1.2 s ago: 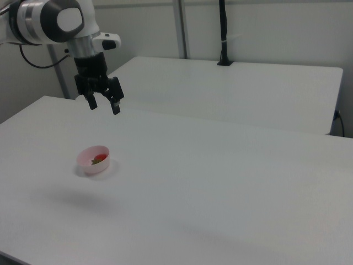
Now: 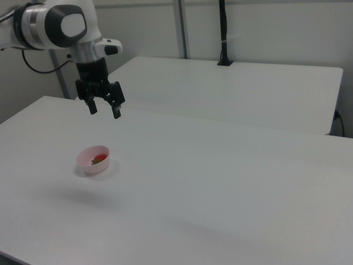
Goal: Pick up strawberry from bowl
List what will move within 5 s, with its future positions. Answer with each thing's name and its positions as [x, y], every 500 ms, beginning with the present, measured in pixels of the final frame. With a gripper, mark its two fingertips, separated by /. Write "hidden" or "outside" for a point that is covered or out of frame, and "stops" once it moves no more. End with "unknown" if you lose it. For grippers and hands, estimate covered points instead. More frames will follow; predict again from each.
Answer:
red strawberry: [99, 160] [99, 160] [99, 160] [99, 160] [93, 158] [90, 159] stops
gripper: [118, 118]/[96, 114] [109, 133]/[92, 128] [104, 149]/[91, 143] [105, 157]/[92, 151] [103, 163]/[91, 158] [100, 164]/[90, 158] [104, 161]/[92, 157] [101, 152]/[88, 147] [93, 155]/[84, 150] [94, 162]/[85, 157] [95, 166]/[83, 159]

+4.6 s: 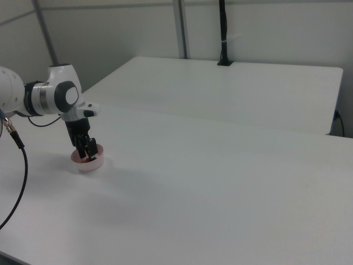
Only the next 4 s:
red strawberry: [89, 161] [89, 161] [89, 162] [88, 158] [89, 152] [116, 159] [144, 166] [165, 177] [180, 192]
gripper: [94, 164]/[85, 158] [95, 166]/[83, 159] [93, 168]/[87, 164] [93, 166]/[88, 163] [92, 156]/[86, 153] [103, 151]/[95, 148] [149, 163]/[140, 161] [176, 174]/[158, 170] [154, 120]/[134, 115]

